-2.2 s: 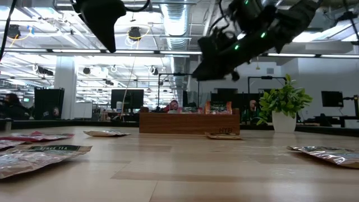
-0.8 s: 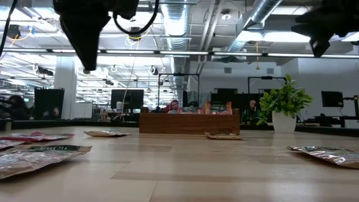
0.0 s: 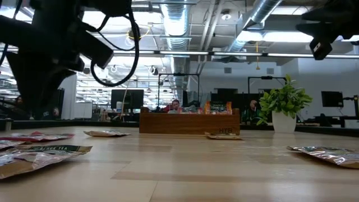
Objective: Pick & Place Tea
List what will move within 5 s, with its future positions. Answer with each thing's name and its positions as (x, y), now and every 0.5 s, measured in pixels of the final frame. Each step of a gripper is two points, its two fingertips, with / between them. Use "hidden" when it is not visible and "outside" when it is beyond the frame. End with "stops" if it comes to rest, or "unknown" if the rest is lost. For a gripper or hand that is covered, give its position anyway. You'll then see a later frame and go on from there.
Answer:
red tea packet: (35, 137) (35, 137) (35, 137) (35, 136) (37, 134) (47, 132) (57, 107) (98, 69) (175, 37) (213, 28) (214, 23)
robot's left gripper: (40, 107)/(29, 109) (62, 93)/(55, 90) (71, 114)/(63, 114) (62, 129)/(53, 130) (60, 140)/(53, 142) (56, 141)/(55, 141) (54, 119)/(54, 119) (107, 68)/(107, 68) (169, 44)/(169, 44) (214, 27)/(214, 27) (213, 26)/(213, 26)
robot's right gripper: (301, 19)/(296, 27) (304, 16)/(299, 25) (304, 15)/(299, 24) (302, 17)/(297, 26) (302, 17)/(297, 26) (302, 17)/(297, 26) (302, 17)/(297, 26) (299, 7)/(294, 17) (278, 5)/(273, 21) (244, 16)/(243, 35) (225, 16)/(224, 34)

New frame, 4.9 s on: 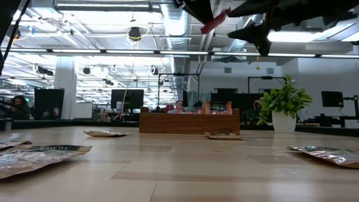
red tea packet: (216, 21) (211, 30) (215, 34) (219, 37) (222, 39) (219, 44) (208, 54) (191, 78) (186, 94) (183, 101) (184, 102)
robot's left gripper: (213, 26)/(213, 26) (204, 32)/(204, 32) (207, 30)/(207, 30) (210, 29)/(210, 29) (212, 28)/(212, 28) (208, 30)/(209, 30) (147, 45)/(148, 49) (96, 50)/(100, 52) (84, 42)/(87, 38) (78, 47)/(79, 41) (77, 46)/(78, 41)
robot's right gripper: (228, 17)/(228, 35) (222, 13)/(220, 32) (217, 24)/(217, 42) (217, 27)/(217, 39) (217, 33)/(217, 33) (217, 35)/(217, 35) (206, 42)/(206, 42) (190, 70)/(190, 70) (189, 85)/(189, 85) (181, 91)/(181, 91) (183, 93)/(183, 93)

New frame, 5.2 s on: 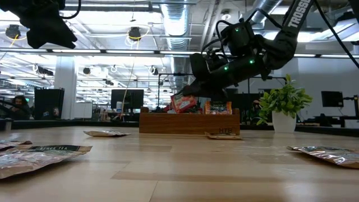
red tea packet: (184, 103) (187, 108) (189, 110) stops
robot's right gripper: (183, 94)/(183, 94) (182, 94)/(186, 97) (187, 92)/(189, 94) (186, 91)/(186, 91) (188, 96)/(188, 96) (191, 100)/(191, 100) (192, 102)/(192, 102) (203, 67)/(203, 67) (306, 49)/(306, 49) (349, 99)/(331, 110) (343, 116)/(322, 124)

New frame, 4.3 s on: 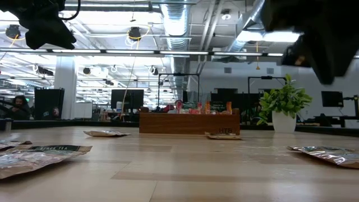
brown tea packet: (331, 156) (331, 156) (331, 156) (331, 156) (331, 156) (329, 153) (295, 117) (259, 83) (218, 63) (177, 42) (171, 30)
robot's left gripper: (76, 48)/(77, 42) (76, 50)/(77, 45) (76, 53)/(77, 49) (76, 54)/(77, 49) (75, 54)/(76, 50) (75, 54)/(76, 50) (75, 54)/(76, 49) (83, 45)/(84, 39) (94, 31)/(95, 23) (129, 14)/(130, 4) (162, 24)/(166, 13)
robot's right gripper: (336, 77)/(327, 83) (345, 115)/(325, 125) (338, 118)/(320, 124) (342, 123)/(326, 129) (349, 165)/(333, 163) (340, 159)/(335, 158) (324, 139)/(324, 139) (254, 64)/(254, 64) (204, 39)/(204, 39) (177, 33)/(177, 33) (173, 31)/(173, 31)

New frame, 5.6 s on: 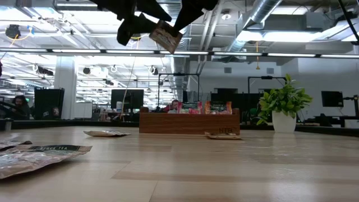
brown tea packet: (166, 37) (165, 39) (160, 46) (160, 59) (167, 76) (167, 88) (163, 100) (163, 102) (162, 103) (161, 105) (160, 109)
robot's left gripper: (167, 29)/(171, 19) (166, 36)/(169, 30) (167, 34)/(167, 34) (160, 52)/(160, 52) (175, 68)/(175, 68) (165, 79)/(165, 79) (164, 92)/(164, 92) (164, 94)/(164, 94) (164, 96)/(164, 96) stops
robot's right gripper: (174, 31)/(174, 31) (174, 31)/(174, 31) (174, 32)/(174, 32) (207, 51)/(205, 50) (239, 38)/(238, 39) (261, 19)/(260, 21) (254, 25)/(253, 26) (252, 26)/(252, 28) (249, 23)/(248, 25) stops

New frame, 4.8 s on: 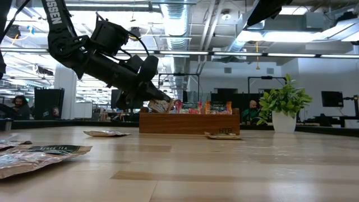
brown tea packet: (161, 106) (158, 113) stops
robot's left gripper: (163, 97)/(164, 96) (161, 97)/(164, 94) (164, 82)/(165, 77) (162, 94)/(165, 91) (169, 99)/(171, 97) (165, 106)/(168, 106) (164, 104)/(167, 104) (166, 96)/(169, 97) (165, 91)/(166, 90) (162, 109)/(164, 109) (160, 108)/(162, 110)

